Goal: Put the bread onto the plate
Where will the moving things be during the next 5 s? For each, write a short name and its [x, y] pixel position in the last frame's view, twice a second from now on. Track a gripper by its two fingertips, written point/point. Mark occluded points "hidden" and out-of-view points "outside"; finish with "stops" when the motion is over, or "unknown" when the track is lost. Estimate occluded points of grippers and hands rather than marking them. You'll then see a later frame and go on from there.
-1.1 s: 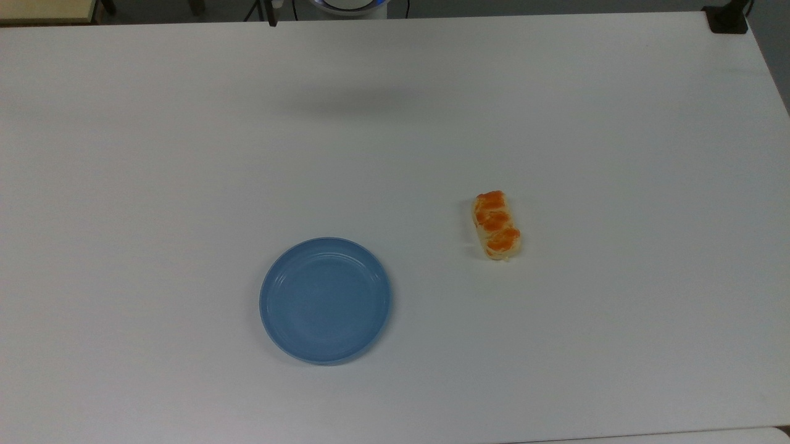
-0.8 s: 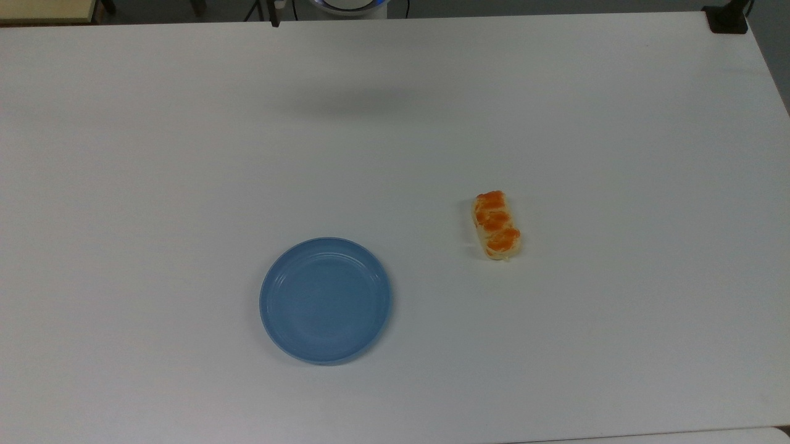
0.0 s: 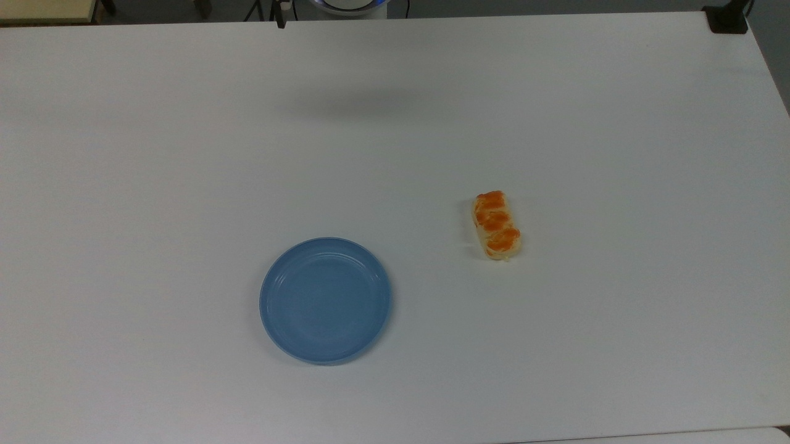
toasted bread: [496, 226] [496, 226] [496, 226] [496, 226] [496, 226] [498, 227] [490, 234] [435, 244] [353, 234] [318, 254] [313, 279]
gripper: [210, 15]/[280, 23] [226, 26]/[295, 33] [298, 72]/[365, 72] [417, 156]/[478, 157] [485, 190]/[542, 186] [482, 221]/[534, 219] [490, 231]/[512, 231] [439, 239]/[457, 241] [327, 224]/[346, 226] [308, 243]/[326, 244] [298, 273]/[324, 276]

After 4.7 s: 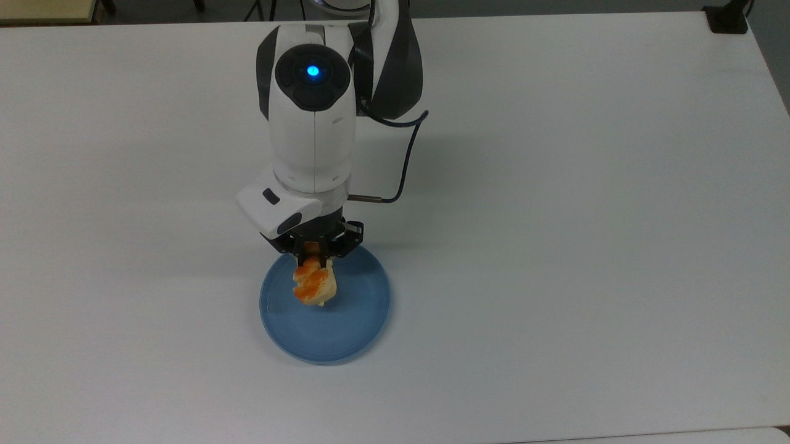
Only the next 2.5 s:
gripper: [302, 261]/[321, 262] [285, 275]/[329, 281] [272, 264]/[332, 275] [214, 116]/[279, 139] [207, 7]/[272, 31] [209, 9]/[280, 20]

